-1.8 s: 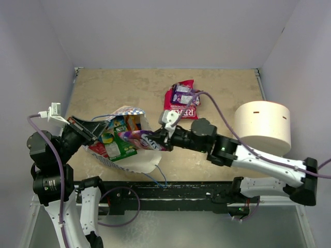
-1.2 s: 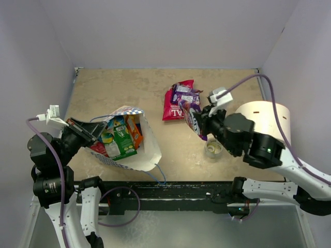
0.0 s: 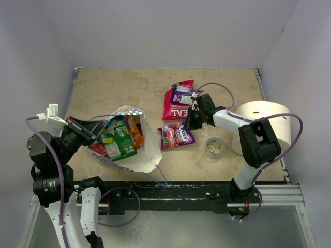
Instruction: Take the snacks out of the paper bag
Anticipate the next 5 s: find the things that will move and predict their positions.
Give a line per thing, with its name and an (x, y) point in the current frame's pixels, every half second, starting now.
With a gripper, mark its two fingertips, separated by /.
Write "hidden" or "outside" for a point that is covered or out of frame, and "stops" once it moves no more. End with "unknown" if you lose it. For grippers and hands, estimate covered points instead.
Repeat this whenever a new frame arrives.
purple Fox's candy packet: (176, 136) (180, 136) (183, 137) stops
orange Fox's candy packet: (133, 132) (133, 132) (133, 132) (133, 133) hidden hidden (131, 132) (131, 131) (145, 123) (186, 109) (183, 132)
robot's right gripper: (183, 128)/(183, 128) (187, 132)/(194, 132) (176, 123)/(188, 118) (138, 147)/(146, 134) (129, 140)/(138, 127) (129, 131)/(137, 122) (129, 132)/(134, 126) (129, 131)/(129, 131) (141, 132)/(141, 132) (191, 116)/(191, 116) (185, 133)/(185, 133)

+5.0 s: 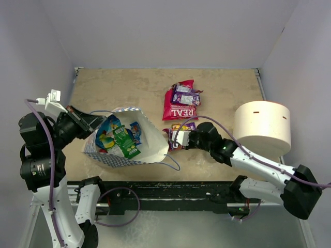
blue checkered paper bag: (124, 139) (123, 138) (123, 139) (124, 139) (124, 139) (123, 139) (113, 141) (118, 149) (118, 149) (120, 147) (124, 139)
green snack packet: (122, 143) (122, 142) (122, 142) (122, 143) (122, 143) (123, 143) (113, 145) (115, 156) (116, 155) (120, 152) (126, 146)
blue chip bag: (109, 133) (109, 133) (109, 133) (109, 134) (109, 133) (110, 133) (103, 134) (105, 148) (106, 148) (108, 144) (113, 136)
small blue candy packet: (136, 133) (135, 133) (135, 133) (135, 133) (136, 133) (136, 134) (123, 134) (125, 141) (126, 142) (129, 140) (135, 135)
small red snack packet: (103, 151) (103, 151) (103, 152) (103, 152) hidden hidden hidden (102, 166) (102, 166) hidden hidden
robot's left gripper: (105, 116)/(105, 116) (106, 118)/(106, 118) (107, 120)/(107, 120) (108, 122)/(108, 122) (109, 118)/(109, 118) (108, 112)/(108, 112) (108, 102)/(108, 102) (114, 135)/(114, 135) (113, 133)/(113, 133) (109, 118)/(109, 118) (106, 112)/(106, 112)
robot's right gripper: (186, 134)/(186, 134) (178, 134)/(178, 133) (181, 144)/(181, 133) (175, 126)/(185, 115) (161, 145)/(169, 139) (163, 156)/(165, 156) (138, 154)/(139, 154) (150, 153)/(158, 148) (157, 144)/(165, 133) (145, 140)/(155, 131) (130, 121)/(133, 117)

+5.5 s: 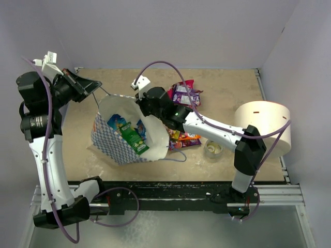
blue checkered paper bag: (128, 132) (129, 131) (124, 130) (118, 128) (111, 125) (109, 125) (111, 128) (114, 133) (116, 141) stops
green snack packet: (131, 139) (134, 136) (131, 134) (126, 132) (121, 130) (113, 132) (111, 138) (112, 143) (114, 148) stops
blue chip bag: (118, 129) (119, 127) (116, 125) (111, 123) (106, 121) (103, 124) (104, 130) hidden hidden (107, 141) hidden
small blue candy packet: (141, 131) (140, 128) (136, 126) (132, 124) (126, 123) (117, 123) (116, 126) (119, 130) (126, 136) (126, 135) hidden
robot's left gripper: (100, 82)/(100, 82) (104, 84)/(104, 84) (106, 93)/(106, 93) (108, 91)/(108, 91) (100, 74)/(100, 74) (108, 103)/(108, 103) (114, 117)/(114, 117) (117, 123)/(117, 123) (121, 145)/(121, 145) (118, 134)/(118, 134) (116, 130)/(116, 130)
robot's right gripper: (139, 103)/(139, 103) (141, 109)/(144, 107) (167, 125)/(182, 118) (169, 140)/(173, 140) (144, 138)/(144, 138) (136, 140)/(137, 140) (147, 140)/(155, 138) (153, 129)/(162, 122) (147, 134)/(154, 123) (133, 160)/(135, 144) (112, 158)/(118, 145)

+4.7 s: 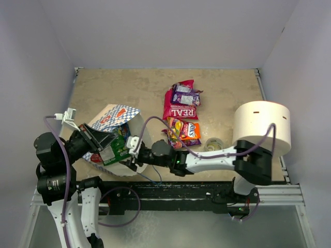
green snack packet: (113, 148) (112, 149) (114, 148) (115, 148) (116, 148) (121, 146) (145, 144) (176, 129) (184, 119) (182, 120) (181, 122)
robot's left gripper: (117, 133)/(117, 133) (116, 129)/(116, 129) (116, 130)/(116, 130) (114, 131)/(114, 131) (114, 131)/(114, 131) (113, 128)/(113, 128) (112, 130)/(112, 130) (111, 130)/(111, 130) stops
robot's right gripper: (120, 161)/(124, 146) (113, 157)/(120, 144) (107, 146)/(120, 133) (111, 139)/(119, 133) (114, 138)/(115, 137) (119, 135)/(120, 134) (140, 139)/(141, 137) (189, 115)/(191, 114) (186, 106)/(187, 106) (183, 114)/(184, 114) (181, 114)/(191, 113)

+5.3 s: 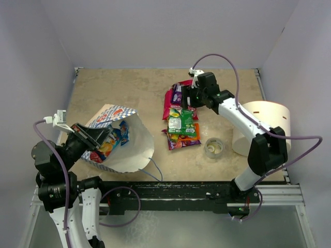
blue checkered paper bag: (117, 139) (118, 138) (117, 139) (116, 140) (115, 141) (111, 140) (108, 139) (112, 132) (127, 141) (131, 142) (131, 140)
blue chip bag: (109, 142) (109, 142) (108, 142) (108, 143) (108, 143) (106, 140) (104, 137) (111, 130) (124, 132) (123, 135) (123, 137)
small blue candy packet: (124, 133) (124, 133) hidden hidden hidden hidden (116, 134) (123, 128) (145, 136) (147, 135) (145, 133)
small red snack packet: (97, 156) (97, 157) hidden hidden hidden hidden hidden hidden (113, 148) stops
robot's left gripper: (111, 127)/(111, 127) (115, 132)/(115, 132) (114, 128)/(114, 128) (113, 127)/(113, 127) (113, 126)/(113, 126) (111, 120)/(111, 120) (104, 95)/(104, 95) (127, 81)/(127, 81) (122, 110)/(122, 110) (121, 120)/(121, 120) (121, 121)/(121, 121)
robot's right gripper: (180, 105)/(193, 102) (146, 144)/(149, 129) (122, 150)/(125, 139) (107, 147)/(112, 134) (102, 144)/(111, 130) (110, 146)/(119, 132) (124, 148)/(132, 133) (102, 153)/(110, 137) (111, 156)/(121, 142) (122, 146)/(134, 134) (122, 132)/(136, 122)

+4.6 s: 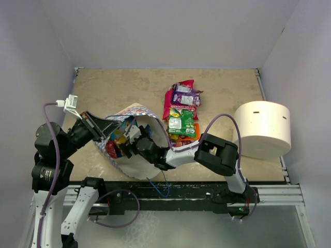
blue checkered paper bag: (131, 142) (131, 140) (131, 139) (131, 139) (132, 140) (132, 138) (128, 138) (128, 138) (129, 138) (126, 138) (114, 143)
blue chip bag: (123, 135) (123, 137) (123, 139) (123, 140) (123, 141) (124, 138) (130, 136) (134, 132) (143, 115) (170, 86) (183, 93)
small blue candy packet: (147, 135) (145, 133) (142, 133) (140, 137) (137, 140) (137, 142) (140, 146) (136, 145) (135, 140) (131, 140) (117, 146)
small red snack packet: (113, 150) (115, 150) (117, 151) (118, 153) (118, 154) (115, 155) (118, 152) (118, 151) (118, 150) (116, 153) (109, 161)
robot's left gripper: (121, 121)/(121, 121) (121, 121)/(121, 121) (119, 122)/(119, 122) (119, 120)/(119, 120) (112, 121)/(112, 121) (107, 124)/(107, 124) (104, 123)/(104, 123) (104, 120)/(104, 120) (102, 124)/(102, 124) (88, 125)/(88, 125) (80, 99)/(80, 99)
robot's right gripper: (123, 145)/(135, 133) (122, 132)/(136, 122) (123, 130)/(128, 126) (125, 129)/(125, 129) (122, 132)/(122, 132) (127, 129)/(127, 129) (135, 127)/(135, 127) (139, 125)/(139, 125) (146, 101)/(146, 101) (182, 71)/(182, 71) (186, 86)/(186, 86)

